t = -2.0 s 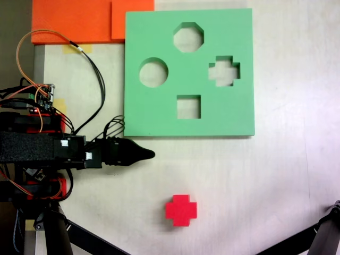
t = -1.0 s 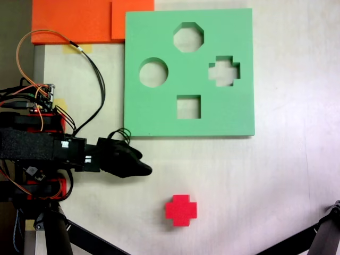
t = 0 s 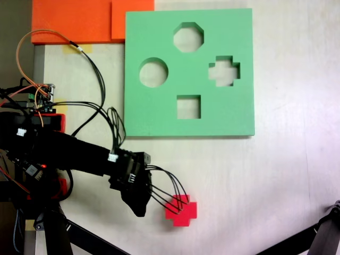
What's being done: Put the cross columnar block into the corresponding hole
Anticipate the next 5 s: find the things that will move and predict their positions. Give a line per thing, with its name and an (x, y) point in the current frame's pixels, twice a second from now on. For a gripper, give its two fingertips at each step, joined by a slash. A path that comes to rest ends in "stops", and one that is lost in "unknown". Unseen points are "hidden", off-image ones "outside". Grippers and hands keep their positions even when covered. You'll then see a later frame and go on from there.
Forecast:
red cross-shaped block: (181, 210) (181, 210) (181, 210) (181, 210) (178, 210) (170, 195) (176, 137) (191, 112) (207, 87) (220, 66) (223, 66)
black robot gripper: (141, 216)/(144, 183) (160, 228)/(164, 191) (180, 241)/(183, 199) (180, 232)/(182, 197) (177, 224)/(179, 195) (165, 209)/(167, 179) (168, 153)/(170, 123) (183, 129)/(184, 99) (197, 104)/(199, 76) (210, 84)/(212, 56) (212, 82)/(214, 55)

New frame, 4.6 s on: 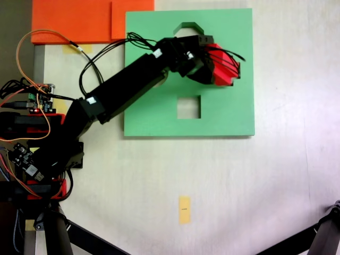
red cross-shaped block: (222, 65) (224, 66) (218, 63) (206, 67) (205, 68) (211, 68) (217, 68) (220, 67) (223, 66) (225, 65) (227, 63)
black robot gripper: (211, 82)/(214, 55) (212, 82)/(214, 55) (206, 81)/(208, 53) (196, 84)/(198, 56) (199, 85)/(200, 57) (210, 85)/(210, 55) (221, 85)/(219, 54) (226, 83)/(222, 53) (228, 82)/(223, 52) (231, 80)/(224, 50) (234, 78)/(225, 49)

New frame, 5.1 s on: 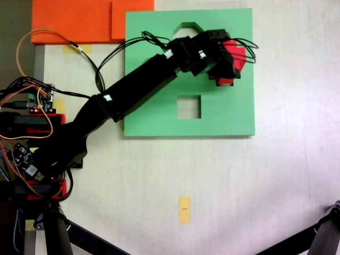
black robot gripper: (234, 78)/(225, 48) (234, 78)/(225, 48) (232, 81)/(224, 51) (233, 80)/(224, 51) (236, 77)/(225, 49) (236, 76)/(225, 49) (227, 83)/(222, 53) (221, 94)/(218, 54) (208, 114)/(205, 76) (191, 138)/(186, 112) (174, 163)/(166, 149)

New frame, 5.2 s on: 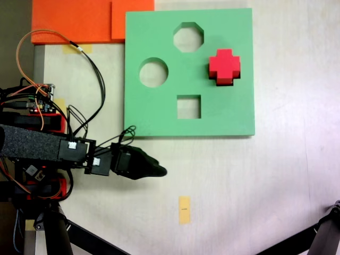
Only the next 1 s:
black robot gripper: (167, 173)/(159, 164) (156, 164)/(153, 162) (154, 157)/(153, 157)

